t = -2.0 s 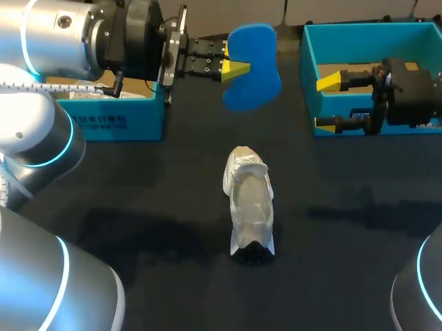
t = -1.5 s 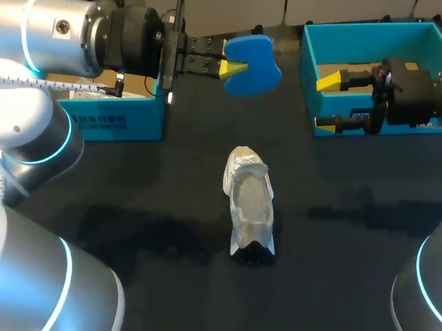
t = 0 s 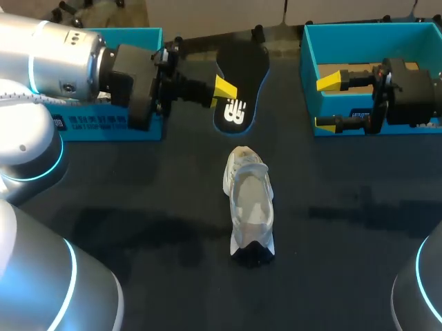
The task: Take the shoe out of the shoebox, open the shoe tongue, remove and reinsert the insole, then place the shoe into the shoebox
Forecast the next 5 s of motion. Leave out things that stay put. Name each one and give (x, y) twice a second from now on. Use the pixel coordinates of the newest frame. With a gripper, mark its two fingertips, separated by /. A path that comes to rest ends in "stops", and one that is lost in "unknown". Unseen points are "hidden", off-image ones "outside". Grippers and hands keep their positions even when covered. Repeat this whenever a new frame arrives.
black and blue insole: (241, 86) (238, 93) (247, 101) (265, 101) (272, 104) (274, 109) (279, 115) (283, 122) (284, 130) (284, 133) (282, 134)
robot's left gripper: (236, 95)/(235, 97) (233, 105)/(232, 106) (241, 115)/(240, 116) (263, 110)/(263, 110) (268, 120)/(267, 121) (270, 125)/(270, 126) (270, 126)/(264, 137) (253, 108)/(231, 132) (255, 90)/(225, 114) (262, 81)/(224, 100) (262, 80)/(221, 97)
robot's right gripper: (317, 89)/(315, 121) (311, 82)/(311, 115) (297, 72)/(298, 107) (281, 79)/(282, 104) (276, 84)/(276, 99) (275, 93)/(275, 95) (280, 99)/(281, 100) (284, 108)/(284, 110) (285, 119)/(285, 120) (285, 117)/(285, 119) (281, 123)/(281, 125)

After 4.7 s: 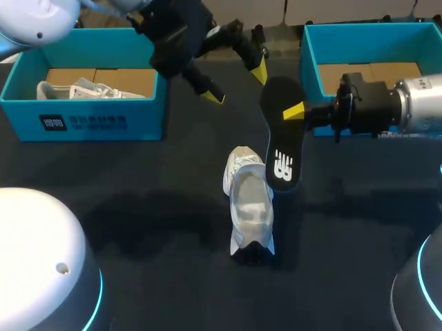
black and blue insole: (283, 132) (281, 135) (278, 137) (276, 139) (276, 137) (274, 137) (275, 137) (277, 139) (278, 139) (282, 138) (288, 135)
robot's left gripper: (263, 81)/(224, 99) (271, 73)/(227, 91) (288, 65)/(241, 81) (296, 69)/(248, 78) (304, 70)/(255, 78) (319, 79)/(269, 86) (327, 82)/(278, 87) (334, 75)/(284, 80) (329, 72)/(278, 78) (306, 69)/(257, 81) (284, 60)/(238, 80)
robot's right gripper: (284, 118)/(284, 119) (280, 126)/(280, 128) (275, 127)/(275, 128) (275, 125)/(275, 126) (276, 123)/(277, 124) (275, 122)/(275, 123) (276, 122)/(276, 123) (279, 123)/(279, 124) (280, 123)/(280, 125) (285, 124)/(285, 125) (290, 120)/(290, 121)

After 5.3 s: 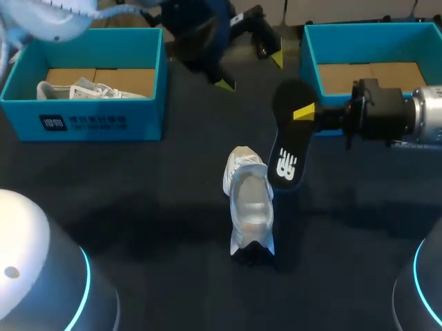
black and blue insole: (291, 134) (294, 132) (298, 126) (296, 111) (282, 108) (267, 105) (260, 102) (258, 104) (257, 106) (256, 108) (255, 111)
robot's left gripper: (279, 64)/(236, 85) (275, 63)/(240, 90) (259, 56)/(231, 87) (246, 58)/(224, 91) (248, 60)/(232, 93) (257, 60)/(244, 94) (263, 55)/(253, 92) (259, 61)/(255, 86) (262, 71)/(261, 82) (264, 77)/(263, 82) (264, 82)/(263, 85)
robot's right gripper: (294, 118)/(294, 120) (295, 117)/(295, 118) (299, 111)/(299, 113) (300, 96)/(300, 98) (285, 91)/(285, 92) (270, 87)/(270, 89) (261, 88)/(261, 89) (259, 87)/(259, 88) (259, 89)/(260, 91) (258, 92)/(258, 94) (259, 92)/(259, 98)

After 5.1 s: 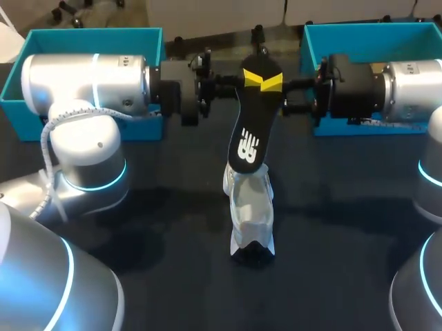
black and blue insole: (255, 112) (249, 118) (245, 120) (244, 120) (242, 119) (237, 118) (227, 115) (225, 109) (223, 115) (225, 125) (228, 129)
robot's left gripper: (262, 83)/(262, 86) (258, 89)/(258, 92) (254, 91)/(254, 94) (253, 91)/(253, 94) (253, 92)/(253, 94) (250, 92)/(250, 95) (245, 102)/(245, 105) (242, 114)/(242, 117) (235, 127)/(235, 130) (238, 137)/(238, 140) (241, 137)/(241, 140)
robot's right gripper: (261, 89)/(262, 102) (286, 86)/(290, 116) (308, 93)/(316, 116) (309, 92)/(317, 116) (309, 92)/(317, 115) (310, 92)/(316, 112) (296, 117)/(299, 114) (295, 118)/(298, 108) (300, 133)/(303, 111) (302, 167)/(301, 132) (298, 162)/(297, 128)

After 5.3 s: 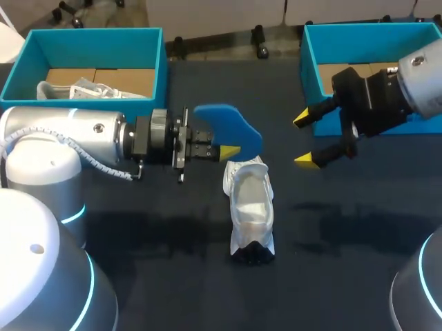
black and blue insole: (231, 132) (231, 143) (231, 160) (233, 168) (237, 172) (234, 173) (230, 174) (226, 176) (222, 178) (223, 178) (229, 184)
robot's left gripper: (240, 146)/(240, 148) (238, 157)/(238, 160) (239, 172)/(239, 175) (239, 180)/(240, 183) (241, 185)/(242, 188) (237, 186)/(237, 189) (234, 187)/(234, 189) (229, 189)/(229, 191) (228, 191)/(229, 193) (228, 190)/(228, 192) (234, 193)/(235, 195)
robot's right gripper: (298, 162)/(297, 128) (294, 177)/(290, 140) (292, 190)/(290, 155) (286, 197)/(283, 162) (288, 191)/(284, 157) (288, 188)/(284, 155) (280, 192)/(275, 159) (274, 197)/(268, 164) (275, 203)/(270, 169) stops

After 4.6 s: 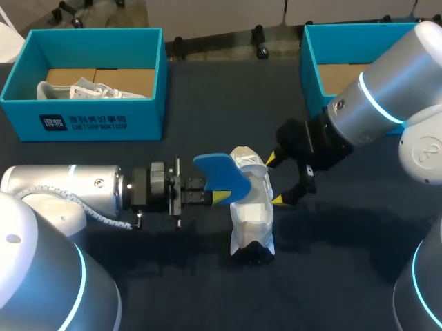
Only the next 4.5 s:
black and blue insole: (224, 178) (230, 185) (232, 186) (234, 191) (237, 195) (239, 201) (246, 203) (246, 198) (246, 198) (249, 196)
robot's left gripper: (230, 190)/(230, 192) (235, 193)/(235, 195) (237, 193)/(237, 196) (242, 194)/(242, 197) (243, 199)/(243, 202) (247, 200)/(247, 202) (256, 201)/(256, 203) (250, 200)/(250, 202) stops

